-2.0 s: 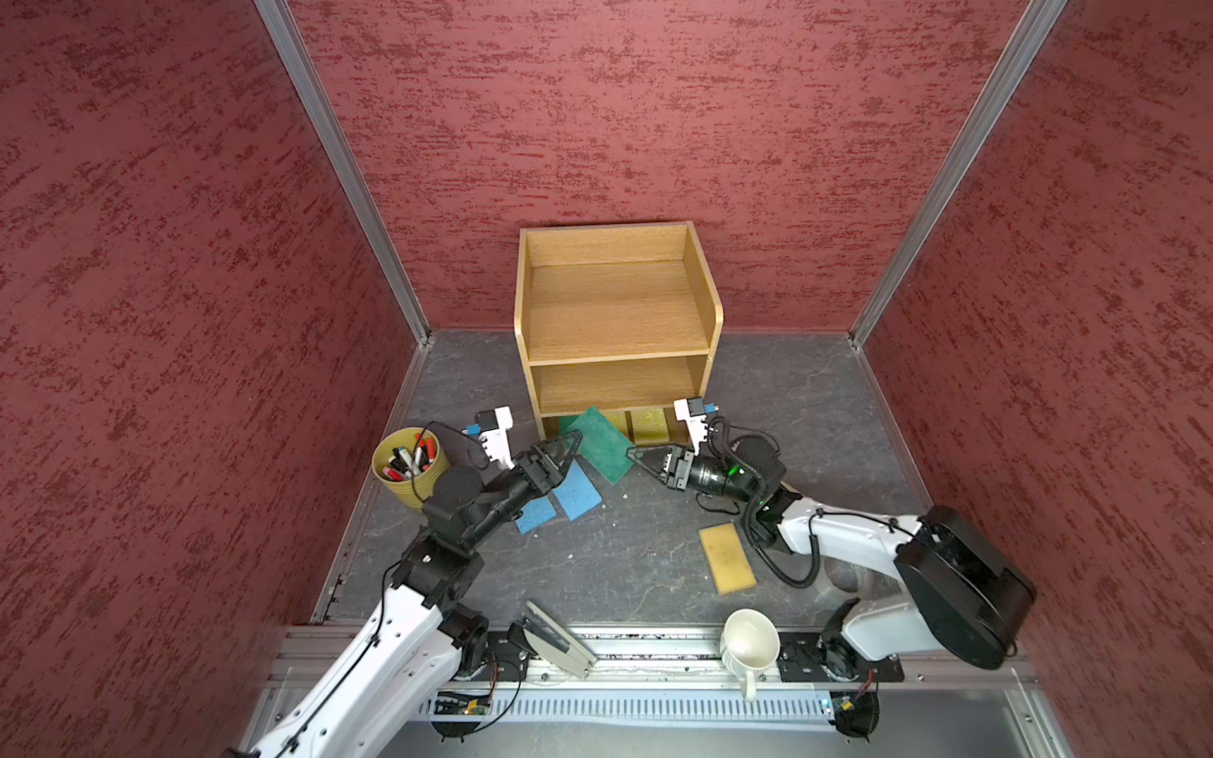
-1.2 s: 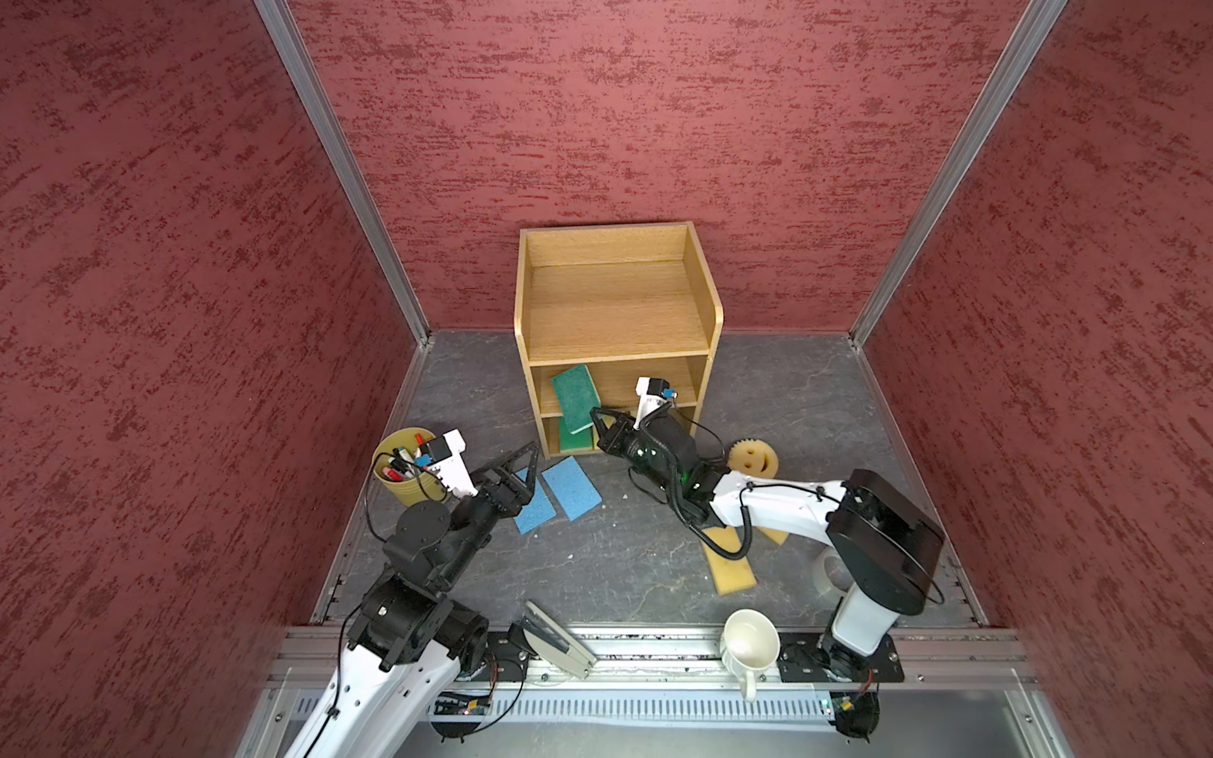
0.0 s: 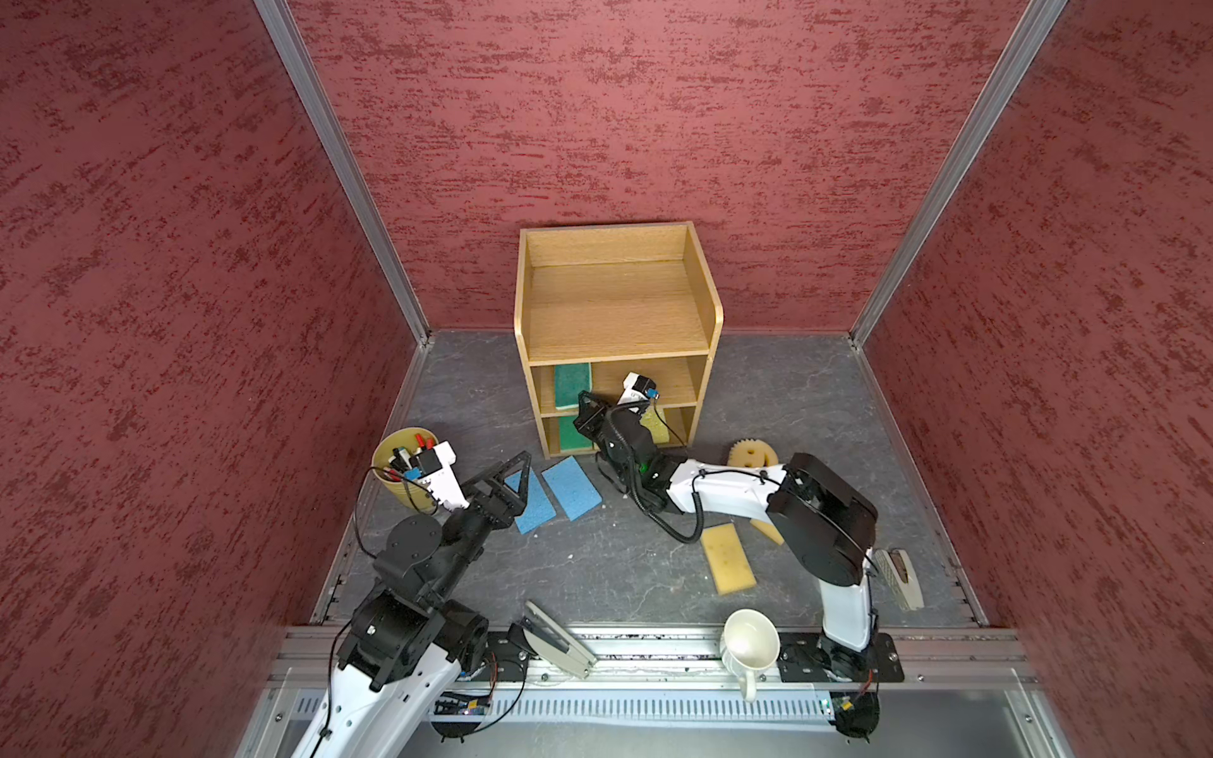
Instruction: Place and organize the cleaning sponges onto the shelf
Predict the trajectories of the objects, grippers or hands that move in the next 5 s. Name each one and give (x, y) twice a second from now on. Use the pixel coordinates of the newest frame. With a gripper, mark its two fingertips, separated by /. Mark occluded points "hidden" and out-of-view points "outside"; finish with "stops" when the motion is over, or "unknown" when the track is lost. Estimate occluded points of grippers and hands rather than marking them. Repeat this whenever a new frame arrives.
robot's right gripper: (582, 395)/(584, 396) (578, 390)/(588, 398) (596, 387)/(609, 399) (577, 383)/(600, 395) (584, 390)/(613, 400) (599, 397)/(614, 401) (594, 390)/(606, 393) (587, 393)/(597, 396) (587, 393)/(598, 397) (585, 397)/(596, 401) (592, 403)/(605, 407)

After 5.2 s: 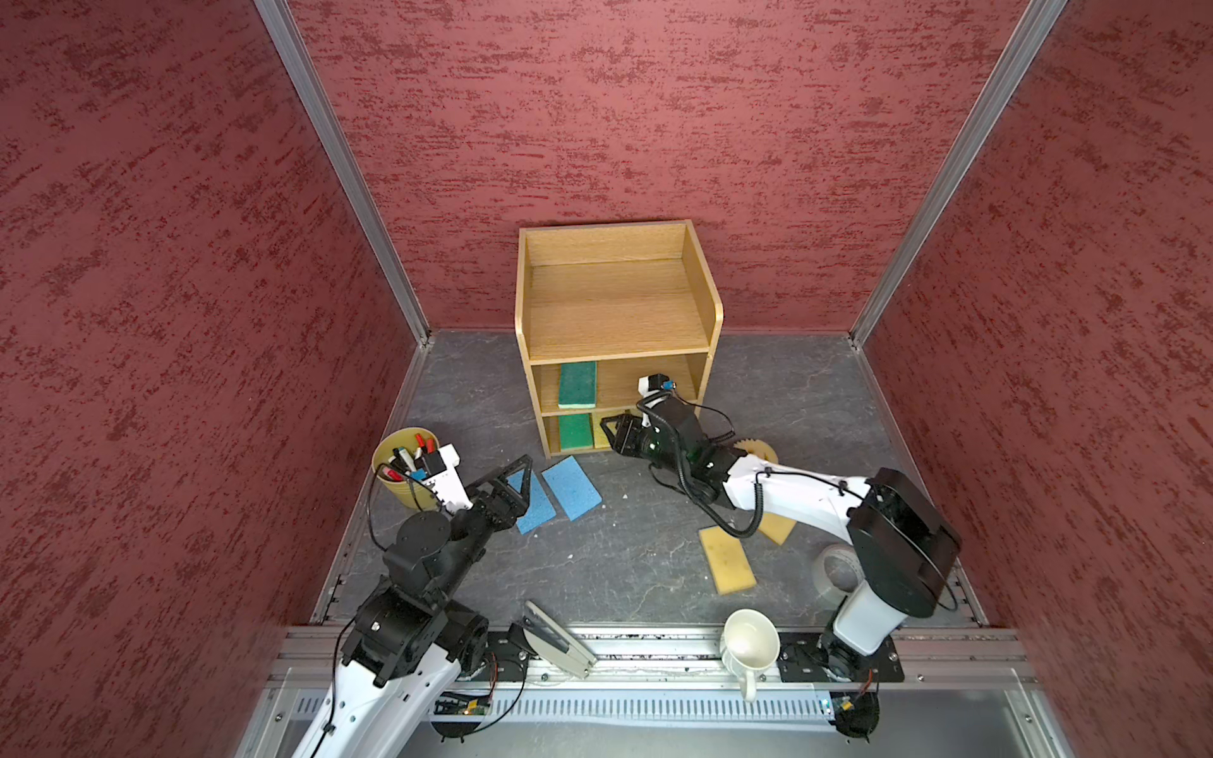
blue sponge: (572, 487) (572, 487) (572, 487) (579, 492) (597, 478) (625, 429) (625, 395) (617, 389) stops
robot's left gripper: (504, 469)/(530, 458) (480, 484)/(507, 470) (481, 488)/(509, 473) (484, 488)/(512, 472) (486, 484)/(515, 469) (488, 480)/(517, 465) stops
robot's right gripper: (600, 424)/(614, 426) (583, 505)/(602, 494) (587, 494)/(607, 486) (595, 498)/(596, 497) (619, 486)/(619, 486) (649, 444)/(649, 444) (644, 407)/(644, 407) (637, 402)/(637, 402) (635, 401)/(635, 401) (637, 394)/(649, 396) (627, 414)/(627, 414)

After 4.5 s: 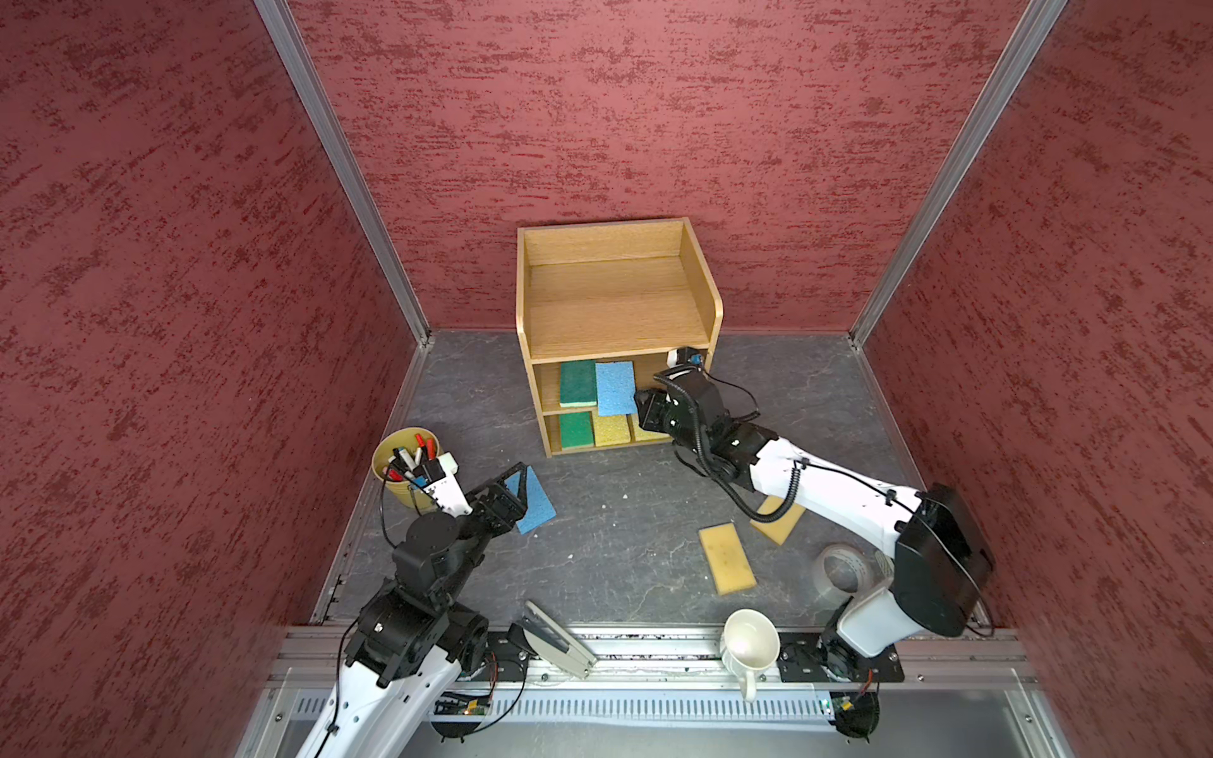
robot's right gripper: (637, 394)/(649, 396) (627, 414)/(627, 414) (620, 420)/(620, 420) (623, 412)/(623, 412) (620, 406)/(620, 406) (617, 406)/(618, 406) (637, 388)/(650, 390) (630, 393)/(647, 395) (630, 395)/(635, 395) (632, 394)/(632, 394) (643, 390)/(643, 390)

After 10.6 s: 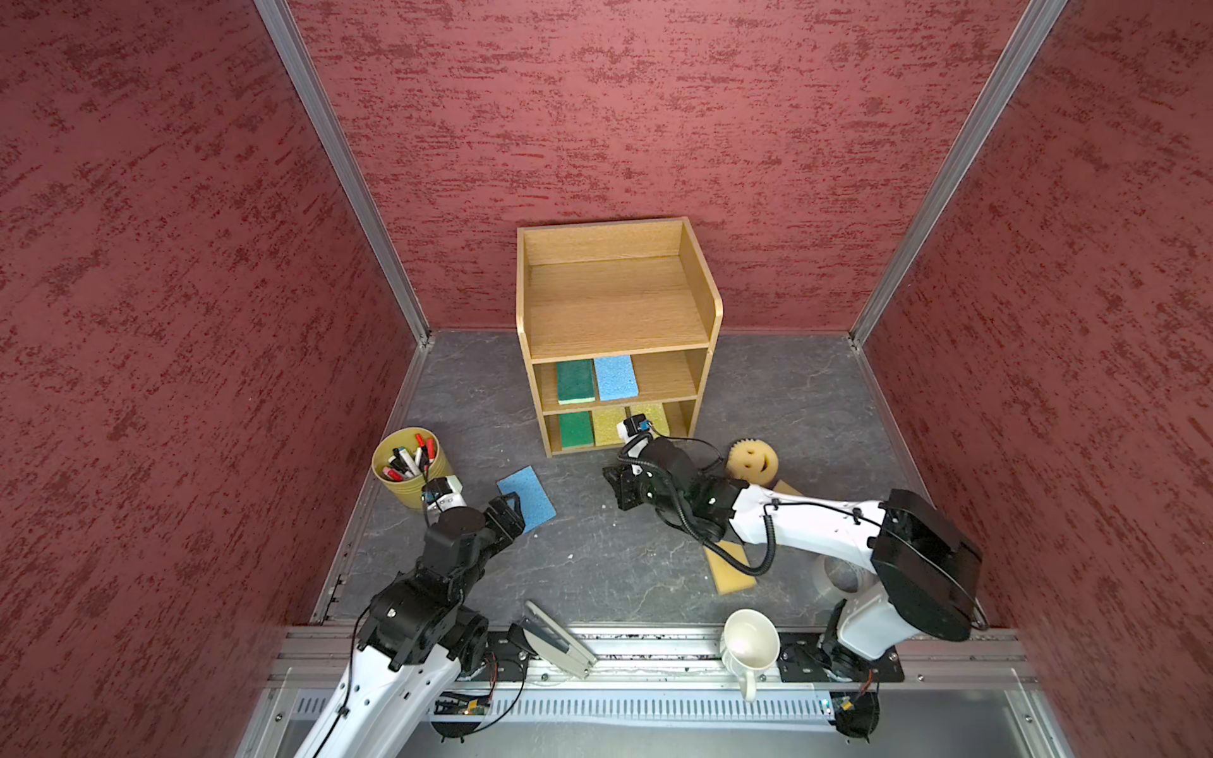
blue sponge: (529, 500) (529, 500) (529, 500) (542, 498) (569, 493) (597, 476) (605, 466) (608, 460) (612, 459) (645, 412) (664, 390)
robot's left gripper: (486, 518)/(517, 497) (497, 530)/(524, 510) (508, 521)/(524, 508) (529, 507)/(531, 506) (556, 502)/(556, 502) (581, 484)/(582, 484) (589, 475)/(590, 475) (594, 468)/(595, 468) (590, 465)/(599, 462) (543, 455)/(573, 447) (526, 457)/(559, 447)
robot's right gripper: (604, 471)/(611, 469) (622, 487)/(629, 485) (633, 479)/(639, 478) (639, 477)/(645, 475) (619, 488)/(635, 482) (625, 491)/(639, 491) (629, 488)/(640, 487) (627, 484)/(636, 484) (632, 481)/(632, 481) (663, 432)/(663, 432) (677, 411)/(677, 411)

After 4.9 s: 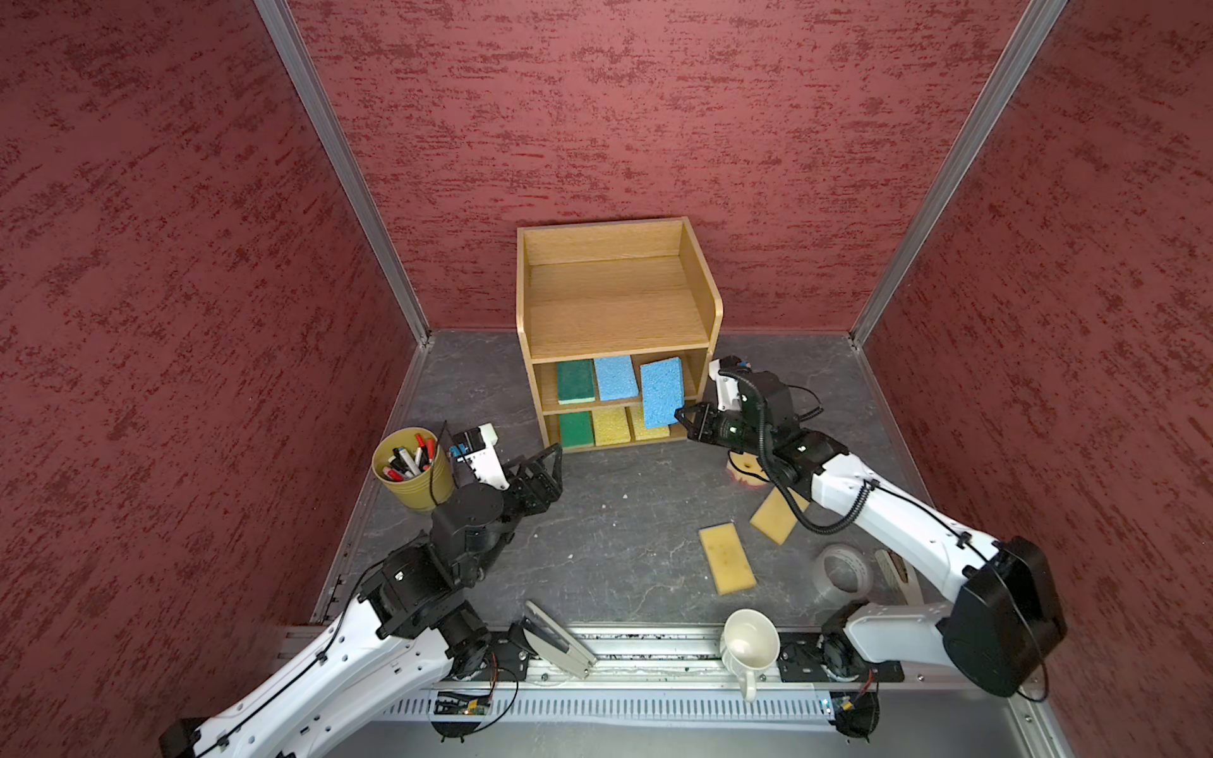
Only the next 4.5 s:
robot's right gripper: (676, 413)/(676, 413) (679, 403)/(679, 403) (674, 398)/(680, 400) (675, 385)/(692, 390) (683, 413)/(683, 413) (680, 414)/(680, 414) (679, 399)/(679, 399) (689, 386)/(690, 387) stops

